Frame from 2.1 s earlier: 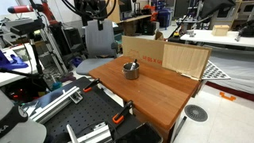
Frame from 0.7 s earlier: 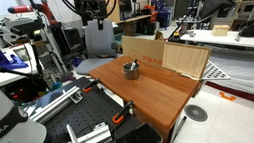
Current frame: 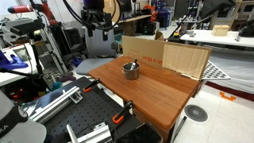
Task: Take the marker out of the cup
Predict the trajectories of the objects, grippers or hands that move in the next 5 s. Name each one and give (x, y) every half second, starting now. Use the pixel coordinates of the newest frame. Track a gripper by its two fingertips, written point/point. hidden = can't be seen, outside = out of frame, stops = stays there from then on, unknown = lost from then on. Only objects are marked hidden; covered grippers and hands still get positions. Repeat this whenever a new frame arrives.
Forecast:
black and white marker: (133, 67) (133, 67) (133, 67) (133, 67) (133, 67) (133, 67) (133, 67) (134, 68) (134, 67) (132, 65) (127, 59)
gripper: (105, 40)/(92, 37) (117, 46)/(102, 44) (130, 50)/(116, 48) (140, 53)/(126, 51) (142, 60)/(129, 58) (144, 62)/(132, 59) (144, 65)/(134, 62) (141, 64)/(138, 63) (141, 64)/(138, 63) (138, 62)/(135, 61) (134, 55)/(131, 54)

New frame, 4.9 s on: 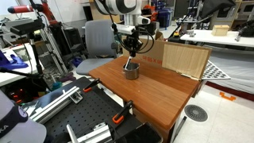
black and white marker: (129, 61) (125, 55) (122, 58) (120, 62) (120, 66) (121, 70) stops
gripper: (134, 57)/(132, 56) (130, 49)/(128, 48) (124, 50)/(122, 49) (124, 57)/(122, 56) (126, 62)/(124, 61) (128, 65)/(126, 63) (131, 66)/(125, 62) (133, 66)/(125, 60) (133, 63)/(125, 58) (132, 54)/(124, 50) (130, 50)/(121, 46)

